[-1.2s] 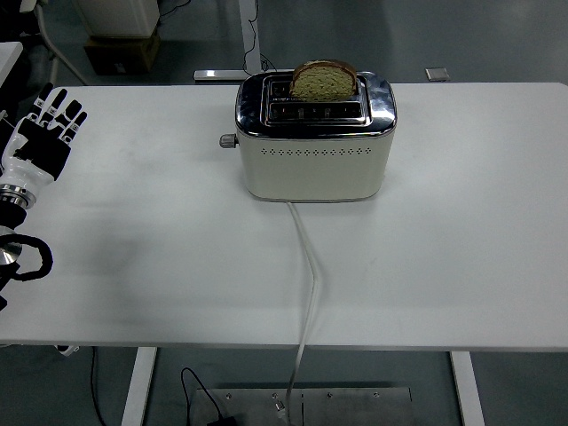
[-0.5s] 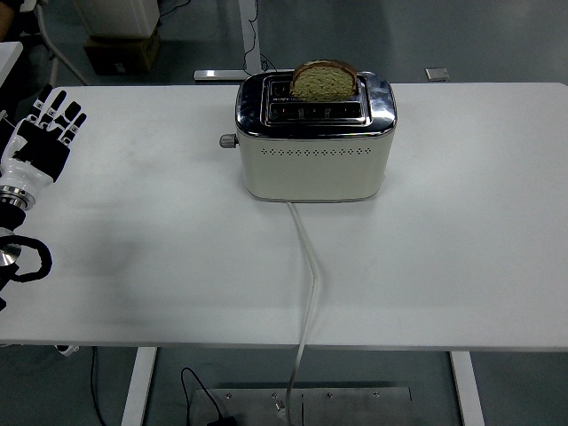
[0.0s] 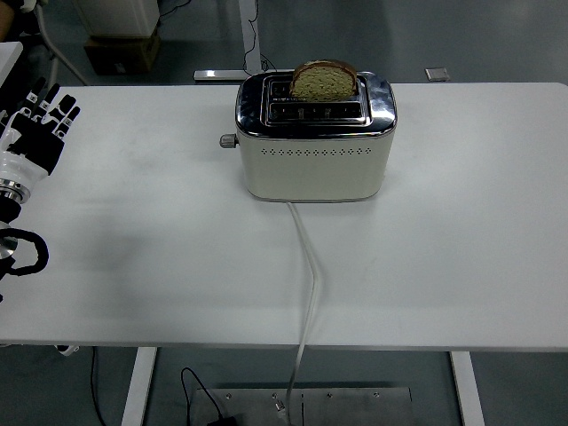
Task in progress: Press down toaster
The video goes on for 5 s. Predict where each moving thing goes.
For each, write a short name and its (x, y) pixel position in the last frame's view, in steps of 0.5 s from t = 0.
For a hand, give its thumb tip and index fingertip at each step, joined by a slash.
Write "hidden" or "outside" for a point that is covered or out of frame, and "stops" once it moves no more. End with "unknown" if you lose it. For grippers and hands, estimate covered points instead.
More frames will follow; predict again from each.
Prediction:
black and white robot hand: (74, 99)/(44, 78) (67, 92)/(36, 70) (76, 101)/(44, 75) (104, 121)/(73, 81) (132, 148)/(110, 95) (145, 161)/(134, 98) (157, 175)/(159, 104) (167, 187)/(175, 116) (176, 196)/(192, 125) (187, 198)/(209, 126) (187, 204)/(212, 132)
human hand: outside outside (49, 43)/(44, 53) (39, 13)/(33, 20) (41, 15)/(35, 23) (44, 14)/(38, 23) (45, 14)/(39, 23) (43, 20)/(37, 28) (41, 25)/(34, 33) stops

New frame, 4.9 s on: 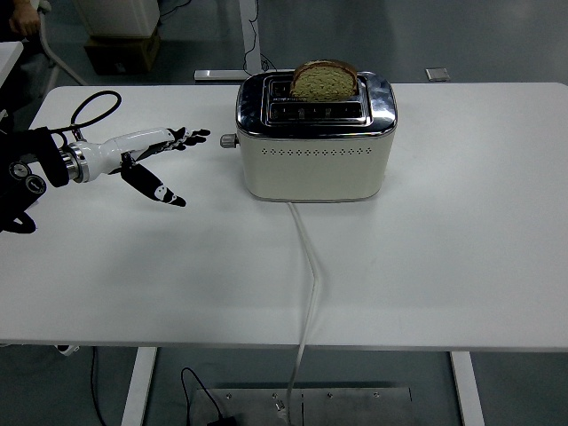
silver toaster lever: (228, 141) (228, 141) (228, 141) (229, 143) (230, 147) (231, 152) (233, 156) (233, 161) (229, 140) stops
slice of bread: (324, 90) (324, 90) (324, 90) (324, 90) (324, 92) (325, 99) (324, 104) (324, 106) (323, 83) stops
black and white robot hand: (186, 204)/(210, 132) (189, 204)/(214, 132) (193, 204)/(217, 132) (198, 208)/(223, 137) (203, 214)/(229, 143) (202, 218)/(226, 148) (206, 223)/(229, 153) (204, 229)/(226, 161) (192, 228)/(205, 163) (170, 179)/(163, 118) (148, 133)/(124, 79)

